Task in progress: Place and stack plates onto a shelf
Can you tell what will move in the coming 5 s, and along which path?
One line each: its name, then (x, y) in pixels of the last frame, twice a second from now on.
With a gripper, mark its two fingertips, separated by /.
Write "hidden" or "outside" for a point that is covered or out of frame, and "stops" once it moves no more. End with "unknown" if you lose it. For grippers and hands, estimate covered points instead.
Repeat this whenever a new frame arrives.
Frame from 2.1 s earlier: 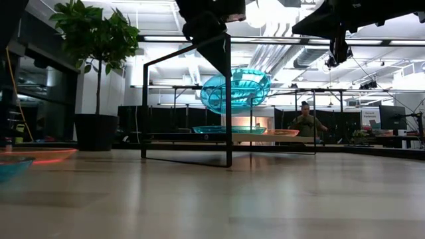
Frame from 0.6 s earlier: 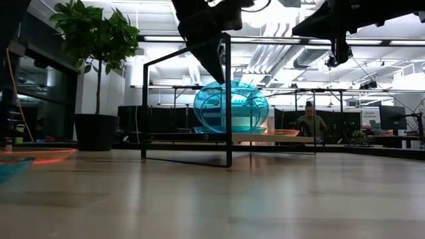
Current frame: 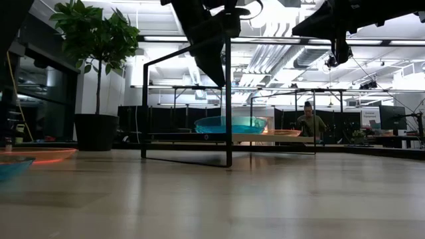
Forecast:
translucent blue plate: (230, 124) (230, 125) (230, 125) (230, 127) (229, 129) (230, 129) (228, 129) (223, 129) (218, 129) stops
translucent blue plate: (230, 130) (230, 130) (230, 130) (230, 130) (230, 130) (230, 130) (228, 130) (223, 130) (218, 129) stops
robot's left gripper: (221, 78)/(222, 77) (225, 44)/(227, 40) outside outside outside outside outside outside outside outside outside
robot's right gripper: (293, 32)/(293, 32) (291, 34)/(291, 34) (275, 88)/(275, 88) (265, 121)/(265, 121) (259, 119)/(259, 119) (271, 116)/(271, 116) (262, 134)/(262, 134) (255, 136)/(255, 136) (256, 101)/(256, 101) (277, 33)/(277, 33) (276, 19)/(276, 19)

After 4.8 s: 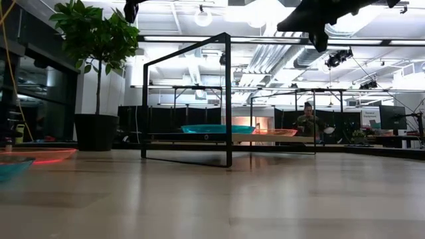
translucent orange plate: hidden hidden hidden hidden hidden hidden (374, 42) (270, 72) (265, 112) (266, 116) (272, 129)
robot's right gripper: (279, 28)/(279, 28) (283, 9)/(282, 14) outside outside outside outside outside (301, 85)/(301, 85) (293, 109)/(293, 109) (295, 112)/(295, 112) (283, 102)/(293, 111)

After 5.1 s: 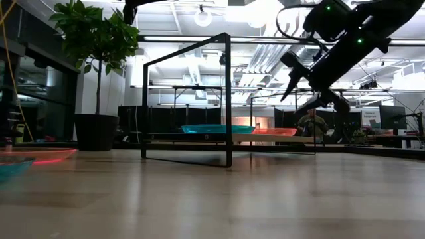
translucent blue plate: (9, 169) (9, 169) (9, 169) (9, 169) (9, 169) (9, 169) (9, 169) (10, 169) (11, 163) (25, 127) (102, 64)
robot's left gripper: outside outside outside outside outside (58, 56)/(19, 38) (65, 124)/(23, 115) (38, 160)/outside (29, 162)/(19, 161) (45, 110)/(45, 110) (78, 2)/(78, 2)
robot's right gripper: (281, 101)/(293, 112) (268, 46)/(274, 63) outside/(278, 7) outside/(277, 7) outside/(278, 13) (278, 7)/(278, 25) (278, 8)/(279, 28) (279, 13)/(279, 32) (279, 13)/(279, 32) (279, 15)/(280, 34) (279, 17)/(280, 36)

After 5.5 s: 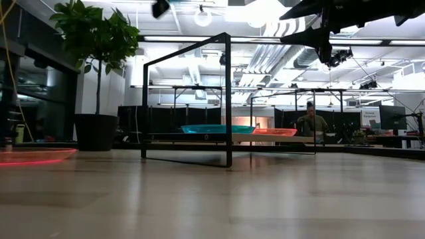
translucent blue plate: (178, 1) (213, 82) (219, 106) (220, 112) (218, 125) stops
robot's left gripper: outside (200, 76)/(200, 76) (207, 90)/(207, 90) (208, 90)/(208, 90) (212, 89)/(214, 88) (219, 20)/(221, 13) outside outside outside (86, 22)/(79, 4) (19, 119)/(10, 116)
robot's right gripper: (279, 21)/(281, 39) (280, 23)/(281, 41) (280, 25)/(282, 43) (280, 26)/(282, 43) (280, 26)/(282, 43) (280, 27)/(282, 45) (279, 26)/(282, 44) (279, 26)/(282, 44) (279, 26)/(282, 44) (279, 26)/(282, 44) (280, 30)/(283, 47)

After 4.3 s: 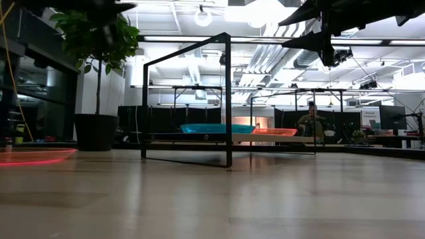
translucent orange plate: (31, 155) (31, 155) (31, 155) (31, 155) (31, 155) (31, 155) (32, 155) (37, 143) (35, 92) (109, 92) (184, 93)
robot's left gripper: outside (29, 77)/(20, 68) (11, 152)/(4, 153) (35, 120)/(31, 120) (30, 134)/(25, 134) (30, 135)/(22, 135) (26, 148)/(18, 151) (15, 148)/(15, 148) outside outside (202, 13)/(202, 13)
robot's right gripper: (279, 26)/(282, 44) (280, 28)/(283, 46) (280, 33)/(284, 50) (280, 34)/(284, 50) (281, 35)/(284, 51) (281, 35)/(284, 51) (281, 35)/(285, 52) (281, 35)/(285, 52) (281, 35)/(285, 52) (279, 28)/(282, 46) outside

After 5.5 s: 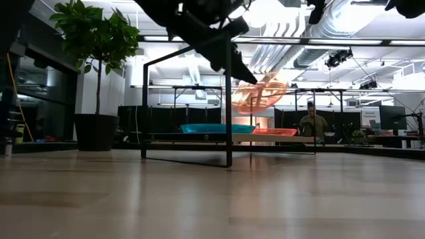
translucent orange plate: (259, 93) (267, 110) (271, 123) (274, 131) stops
robot's left gripper: (255, 74)/(255, 74) (267, 93)/(267, 93) (263, 99)/(264, 100) (257, 97)/(261, 97) outside outside outside outside outside (109, 4)/(109, 4) (110, 28)/(110, 28)

